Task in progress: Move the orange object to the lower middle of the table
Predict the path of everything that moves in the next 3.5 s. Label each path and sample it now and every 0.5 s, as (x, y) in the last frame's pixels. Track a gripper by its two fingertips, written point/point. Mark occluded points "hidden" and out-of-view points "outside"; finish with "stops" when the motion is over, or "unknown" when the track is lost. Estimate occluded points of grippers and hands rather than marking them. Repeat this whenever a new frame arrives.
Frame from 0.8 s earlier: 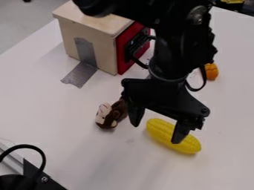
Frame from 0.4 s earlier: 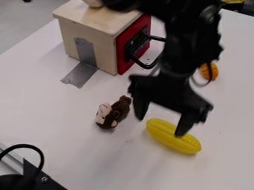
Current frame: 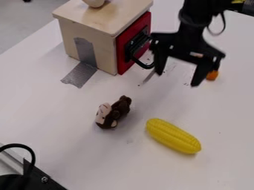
orange plush toy: (208, 68) (208, 68) (208, 68) (207, 70) (184, 66) (122, 62) (56, 104) (53, 115)
black robot gripper: (159, 75)/(193, 86) (187, 56)/(218, 63) (196, 67)/(224, 73) (197, 70)/(219, 75) (174, 68)/(193, 72) (113, 66)/(132, 71) (50, 104)/(67, 110) (47, 114)/(62, 121)

